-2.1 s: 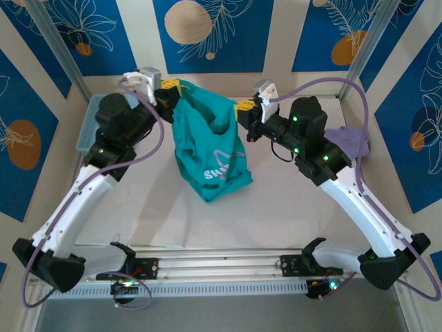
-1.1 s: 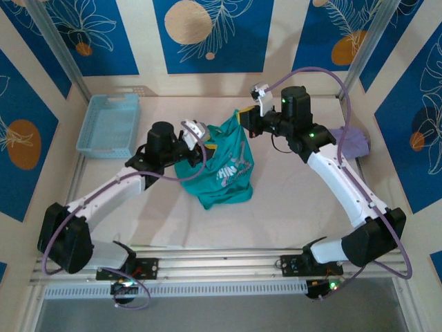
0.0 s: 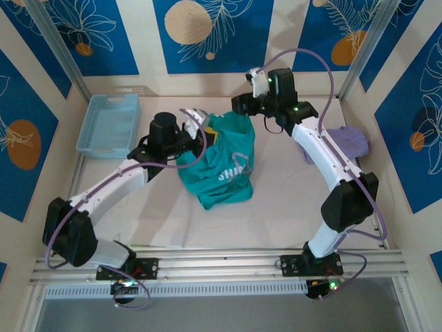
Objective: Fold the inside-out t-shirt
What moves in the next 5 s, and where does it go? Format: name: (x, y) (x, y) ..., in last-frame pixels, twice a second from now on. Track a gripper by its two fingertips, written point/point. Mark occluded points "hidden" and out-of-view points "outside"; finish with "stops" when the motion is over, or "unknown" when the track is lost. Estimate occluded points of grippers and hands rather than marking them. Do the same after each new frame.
teal t-shirt: (218, 162) (214, 162) (214, 160) (245, 152) (227, 162) (218, 170) (220, 175) stops
robot's left gripper: (218, 134)/(218, 134) (206, 123)/(206, 123) (202, 120)/(202, 120) (201, 117)/(201, 117) (201, 129)/(201, 129) (200, 129)/(200, 129) (185, 138)/(194, 140) (194, 157)/(206, 160) (209, 160)/(210, 160) (205, 153)/(205, 153) (206, 153)/(206, 153)
robot's right gripper: (233, 101)/(243, 97) (216, 181)/(230, 173) (228, 163)/(228, 163) (271, 130)/(272, 130) (231, 167)/(241, 159) (215, 160)/(215, 160) (221, 156)/(221, 156) (221, 157)/(221, 157) (225, 155)/(225, 155) (230, 154)/(230, 154) (220, 169)/(229, 158)

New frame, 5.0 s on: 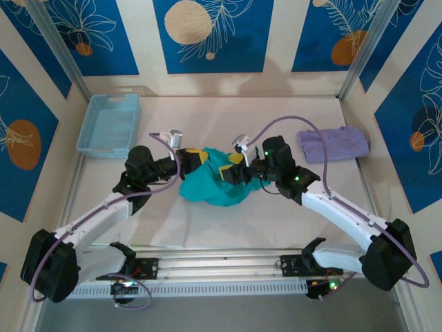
teal t-shirt: (221, 177) (222, 177) (224, 178) (225, 178) (227, 177) (229, 177) stops
robot's left gripper: (206, 153)/(206, 153) (204, 151)/(204, 151) (183, 152)/(193, 154) (198, 161)/(207, 166) (212, 158)/(216, 160) (218, 161)/(218, 161) (216, 160)/(216, 160) (216, 160)/(216, 160) (216, 160)/(216, 160) (213, 159)/(216, 164) (213, 161)/(218, 167)
robot's right gripper: (220, 169)/(229, 159) (217, 164)/(217, 164) (222, 159)/(222, 159) (223, 157)/(223, 157) (228, 159)/(228, 159) (234, 159)/(236, 158) (240, 162)/(247, 155) (221, 171)/(224, 164) (220, 163)/(220, 162) (224, 163)/(224, 163) (227, 159)/(227, 159)

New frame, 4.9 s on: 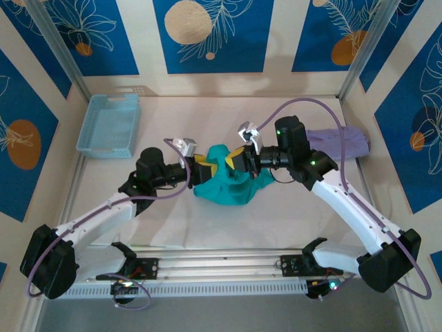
robot's left gripper: (212, 161)/(216, 166) (216, 165)/(221, 173) (217, 170)/(217, 171) (191, 162)/(191, 162) (186, 154)/(199, 159) (222, 164)/(222, 165) (219, 162)/(219, 162) (209, 158)/(209, 158) (193, 159)/(202, 162) (200, 157)/(208, 162) (211, 155)/(211, 155)
robot's right gripper: (227, 159)/(227, 159) (231, 155)/(231, 155) (232, 153)/(232, 153) (236, 153)/(236, 153) (223, 161)/(223, 161) (222, 158)/(222, 158) (229, 173)/(242, 166) (233, 162)/(233, 162) (222, 169)/(222, 169) (221, 167)/(221, 167) (226, 165)/(231, 162)

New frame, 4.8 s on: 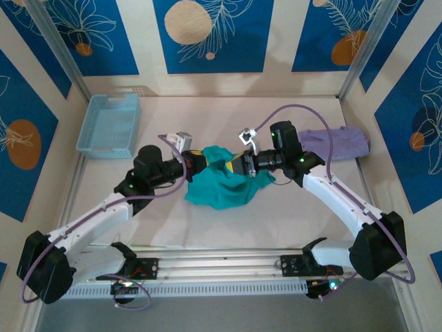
robot's left gripper: (210, 155)/(210, 155) (211, 155)/(211, 155) (200, 153)/(201, 153) (191, 159)/(201, 161) (196, 168)/(203, 173) (207, 169)/(212, 173) (211, 153)/(216, 154) (215, 148)/(218, 148) (217, 150)/(218, 151) (213, 146)/(213, 146) (215, 149)/(215, 149)
robot's right gripper: (227, 165)/(228, 164) (223, 167)/(230, 162) (221, 160)/(221, 160) (218, 162)/(218, 162) (219, 159)/(219, 159) (220, 156)/(220, 156) (221, 156)/(221, 156) (221, 156)/(221, 156) (221, 156)/(221, 156) (225, 164)/(231, 159) (237, 155)/(238, 154)

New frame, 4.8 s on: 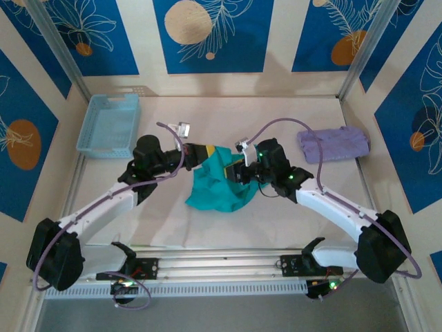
robot's left gripper: (214, 148)/(214, 148) (215, 151)/(215, 151) (216, 149)/(216, 149) (210, 144)/(210, 144) (200, 137)/(200, 137) (201, 138)/(201, 138) (198, 136)/(198, 136) (197, 144)/(204, 143) (188, 154)/(199, 156) (203, 162)/(212, 167) (215, 159)/(215, 160)
robot's right gripper: (225, 169)/(230, 166) (235, 159)/(246, 152) (207, 176)/(216, 166) (217, 163)/(217, 163) (214, 168)/(216, 164) (202, 168)/(213, 160) (212, 161)/(212, 161) (219, 163)/(219, 163) (221, 160)/(221, 160) stops

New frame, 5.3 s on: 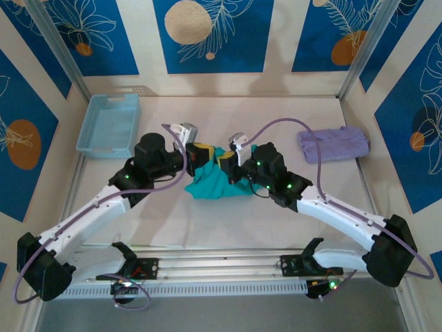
teal t-shirt: (228, 174) (228, 176) (228, 176) (228, 175) (228, 178) (228, 184) (228, 188) (227, 188) (225, 166) (225, 154) (227, 170)
robot's left gripper: (213, 150)/(213, 150) (215, 156)/(215, 156) (213, 152)/(213, 152) (210, 147)/(210, 147) (197, 148)/(197, 148) (223, 197)/(223, 197) (208, 174)/(219, 180) (196, 174)/(205, 171) (201, 159)/(201, 159) (187, 130)/(187, 130) (223, 194)/(225, 196)
robot's right gripper: (220, 157)/(220, 157) (231, 160)/(238, 152) (205, 191)/(213, 181) (202, 189)/(202, 189) (213, 182)/(222, 176) (251, 153)/(263, 154) (249, 151)/(261, 152) (248, 155)/(258, 155) (253, 141)/(253, 141) (279, 111)/(279, 111) (273, 160)/(283, 160)

